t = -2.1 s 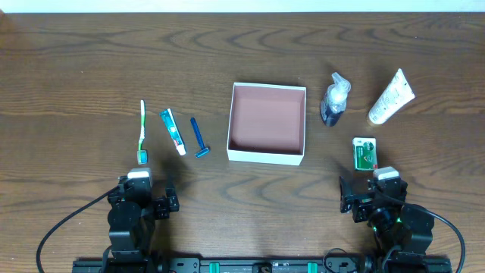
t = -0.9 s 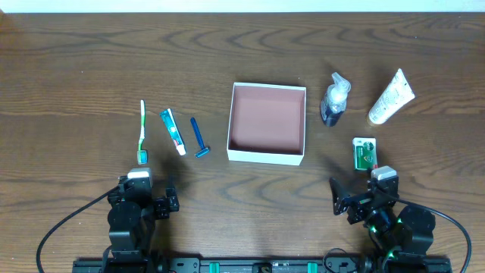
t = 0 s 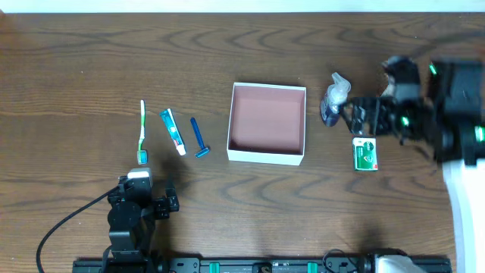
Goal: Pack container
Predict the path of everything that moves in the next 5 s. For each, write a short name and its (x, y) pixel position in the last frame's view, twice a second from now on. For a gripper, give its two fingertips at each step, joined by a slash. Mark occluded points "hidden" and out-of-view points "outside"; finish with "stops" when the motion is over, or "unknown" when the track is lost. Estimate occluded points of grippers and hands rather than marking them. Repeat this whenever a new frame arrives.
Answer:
clear pump bottle with dark blue liquid: (334, 100) (334, 100) (334, 100) (335, 100) (337, 100) (336, 100) (322, 98) (277, 104) (250, 107) (249, 106) (247, 105)
robot's right gripper: (338, 106)/(375, 105) (318, 90)/(356, 89) (323, 96)/(350, 99) (329, 94)/(348, 96) (333, 94)/(352, 95) (335, 95)/(350, 96) (313, 78)/(330, 77) (252, 92)/(268, 91) (238, 101)/(263, 99) (316, 70)/(358, 74) (390, 72)/(424, 78)

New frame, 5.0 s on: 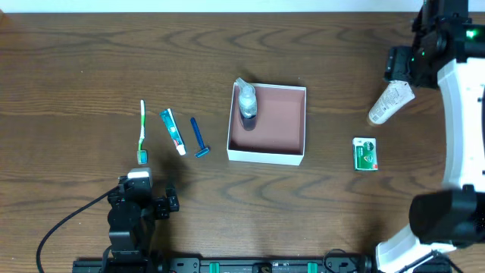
white lotion tube: (392, 98) (392, 98) (389, 82) (298, 86) (283, 89) (271, 91) (270, 90) stops
green and white soap box: (365, 154) (365, 154) (365, 154) (365, 154) (365, 154) (365, 154) (365, 154) (365, 154) (365, 154) (363, 154) (351, 150)
robot's right gripper: (390, 72)/(424, 78) (399, 80)/(402, 80) (395, 65)/(395, 65) (311, 68)/(311, 68) (285, 71)/(285, 71) (264, 76)/(275, 75) (278, 70)/(305, 70) (351, 91)/(391, 98) (350, 135)/(384, 143) (349, 151)/(379, 159) (352, 154)/(367, 158)

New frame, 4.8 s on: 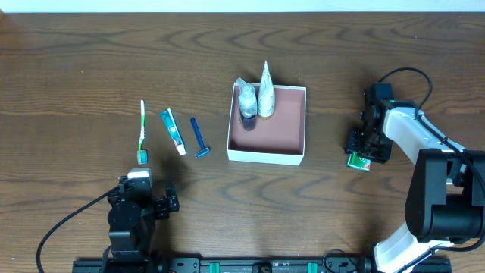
green and white soap box: (361, 154) (334, 144) (307, 133) (285, 126) (285, 130) (284, 134) stops
robot's left gripper: (130, 177)/(169, 176) (130, 177)/(169, 176) (130, 177)/(169, 176) (130, 177)/(169, 176) (130, 177)/(169, 176) (132, 176)/(171, 175) (119, 157)/(159, 153) (120, 134)/(155, 132) (127, 134)/(151, 134) (130, 132)/(146, 132) (139, 133)/(142, 133)
robot's right gripper: (351, 154)/(369, 158) (345, 144)/(361, 148) (289, 120)/(307, 119) (273, 126)/(294, 128) (284, 114)/(315, 118) (404, 92)/(439, 118) stops

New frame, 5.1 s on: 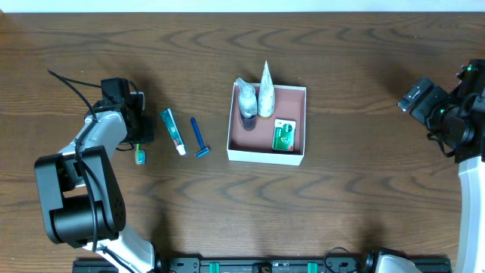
green and white toothbrush: (140, 133) (133, 117) (231, 107) (268, 123) (268, 138) stops
teal toothpaste tube: (173, 132) (173, 132) (173, 132) (173, 132) (173, 132) (173, 132) (173, 132) (169, 136) (180, 133) (216, 123) (259, 134)
robot's left gripper: (140, 133)/(141, 133) (133, 112)/(134, 112) (227, 118)/(227, 118) (264, 119)/(264, 122) (245, 109)/(255, 128) (157, 116)/(176, 114) (159, 138)/(178, 131) (164, 137)/(171, 134) (161, 124)/(168, 122) (235, 113)/(238, 115) (273, 124)/(279, 136)

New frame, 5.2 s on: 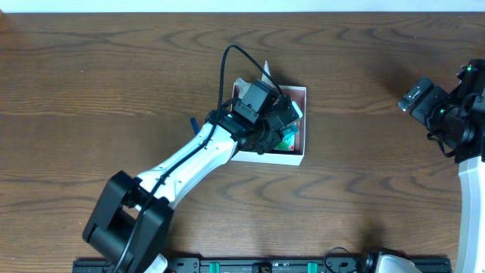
green and white toothbrush: (268, 136) hidden (258, 128) stops
teal toothpaste tube: (276, 138) hidden (260, 134) stops
blue razor: (199, 138) hidden (199, 138) (199, 138) (199, 138) (197, 139) (195, 130) (214, 131) (239, 135) (261, 139) (261, 139)
robot's left gripper: (273, 124)/(279, 136) (223, 121)/(236, 133) (178, 119)/(193, 116) (184, 131)/(198, 128) (191, 133)/(199, 131) (195, 134)/(196, 134) (192, 126)/(193, 126) (268, 118)/(269, 119) (276, 116)/(282, 138) (177, 93)/(207, 110) (98, 118)/(145, 117)

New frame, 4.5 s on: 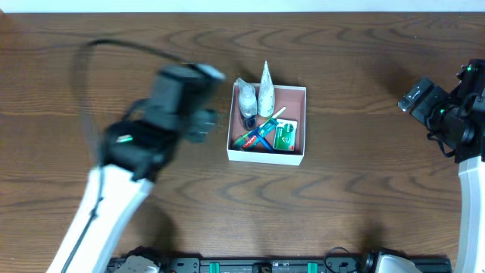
robot's left gripper: (177, 93)/(207, 110) (98, 118)/(145, 117) (98, 118)/(145, 117) (98, 117)/(145, 116) (98, 118)/(145, 116) (98, 118)/(145, 116) (98, 118)/(145, 116) (98, 118)/(145, 116) (98, 162)/(146, 158) (128, 180)/(167, 177) (131, 182)/(169, 179)
robot's right gripper: (407, 93)/(441, 120) (407, 93)/(441, 120) (407, 93)/(441, 120) (400, 88)/(439, 110) (371, 145)/(404, 160) (367, 155)/(399, 167) stops

